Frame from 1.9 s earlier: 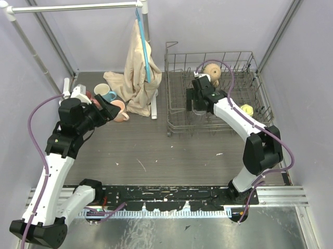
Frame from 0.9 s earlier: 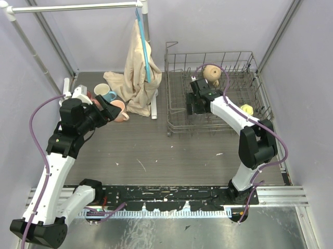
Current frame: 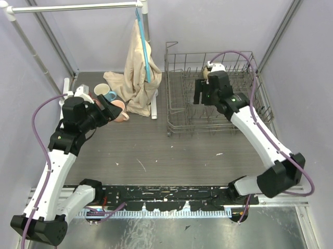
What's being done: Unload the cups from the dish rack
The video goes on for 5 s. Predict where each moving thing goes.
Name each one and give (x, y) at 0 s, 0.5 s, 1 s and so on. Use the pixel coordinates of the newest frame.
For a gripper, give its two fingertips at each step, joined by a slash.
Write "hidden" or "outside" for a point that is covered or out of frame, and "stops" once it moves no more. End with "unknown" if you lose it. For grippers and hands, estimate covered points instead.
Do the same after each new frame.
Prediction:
clear plastic cup: hidden (194, 95) (175, 107) (164, 112) (156, 115) (152, 116) (150, 118) (149, 121) (133, 117) (111, 110) (91, 105)
left gripper: (122, 109)/(116, 106) (132, 107)/(125, 104) (135, 108)/(130, 106) (138, 111)/(134, 109) (147, 118)/(144, 114) (150, 120)/(147, 116) (149, 121)/(147, 118) (148, 122)/(146, 119) (132, 118)/(130, 116) (110, 113)/(108, 112) (91, 108)/(88, 108)
right gripper: (196, 104)/(208, 105) (190, 99)/(200, 95) (176, 110)/(185, 104) (167, 115)/(175, 106) (160, 118)/(168, 108) (155, 118)/(164, 108) (154, 120)/(162, 109) (153, 123)/(161, 111) (162, 126)/(168, 113) (173, 128)/(179, 116) (184, 130)/(189, 120)

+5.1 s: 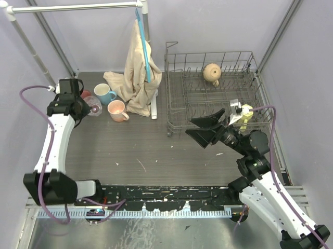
clear plastic cup: (92, 106) (99, 116) (101, 118) (101, 118) (101, 118) hidden hidden hidden hidden hidden hidden
left gripper: (92, 108)/(89, 109) (97, 118)/(94, 119) (99, 120)/(95, 121) (101, 117)/(92, 123) (99, 105)/(88, 113) (113, 106)/(103, 110) (132, 116)/(123, 113) (142, 121)/(134, 116) stops
right gripper: (185, 131)/(190, 120) (186, 132)/(191, 121) (185, 131)/(191, 121) (184, 131)/(191, 121) (183, 128)/(192, 120) (195, 114)/(206, 112) (215, 101)/(226, 103) (232, 100)/(244, 103) (233, 115)/(246, 117) stops

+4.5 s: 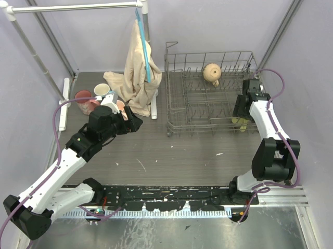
yellow mug: (242, 116) (242, 115) (242, 115) (242, 114) (241, 112) (241, 112) (243, 110) (245, 108) (248, 104) (251, 89) (231, 90)
left gripper: (143, 122)/(135, 117) (143, 122)/(135, 117) (144, 122)/(135, 117) (144, 122)/(135, 117) (144, 122)/(135, 117) (144, 122)/(135, 117) (144, 123)/(135, 117) (144, 123)/(136, 117) (144, 123)/(136, 117) (146, 122)/(138, 117) (156, 118)/(148, 114)
right gripper: (233, 117)/(246, 119) (233, 116)/(245, 119) (233, 116)/(245, 118) (233, 116)/(244, 118) (234, 116)/(242, 119) (234, 116)/(242, 119) (236, 115)/(244, 118) (238, 115)/(245, 117) (241, 113)/(247, 115) (243, 106)/(248, 104) (222, 103)/(229, 102)

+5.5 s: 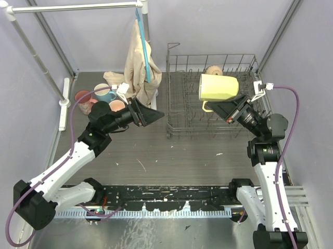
yellow mug: (218, 90) (205, 98) (200, 103) (199, 104) (199, 104) (194, 106) (162, 92) (129, 101) (122, 119) (133, 120) (138, 121)
left gripper: (164, 115)/(159, 113) (175, 108)/(171, 102) (191, 110)/(188, 106) (196, 108)/(193, 103) (196, 107)/(194, 104) (191, 107)/(190, 105) (159, 93)/(158, 91) (126, 103)/(124, 101) (117, 120)/(114, 120) (129, 120)/(126, 120) (134, 120)/(131, 120)
right gripper: (207, 104)/(214, 102) (196, 114)/(202, 110) (192, 118)/(199, 114) (191, 119)/(198, 115) (191, 120)/(198, 115) (193, 123)/(199, 118) (193, 127)/(199, 121) stops

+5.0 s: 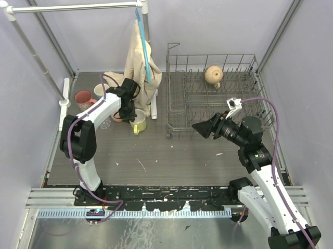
left gripper: (134, 120)/(131, 120) (135, 118)/(130, 118) (136, 116)/(130, 116) (137, 113)/(130, 114) (138, 111)/(129, 111) (140, 108)/(129, 109) stops
right gripper: (191, 126)/(201, 122) (195, 118)/(204, 115) (199, 108)/(208, 107) (203, 99)/(213, 99) (207, 90)/(217, 91) (211, 81)/(221, 83) (210, 80)/(220, 83) (208, 82)/(219, 85) (208, 82)/(218, 85) (208, 80)/(218, 83) (208, 79)/(218, 82)

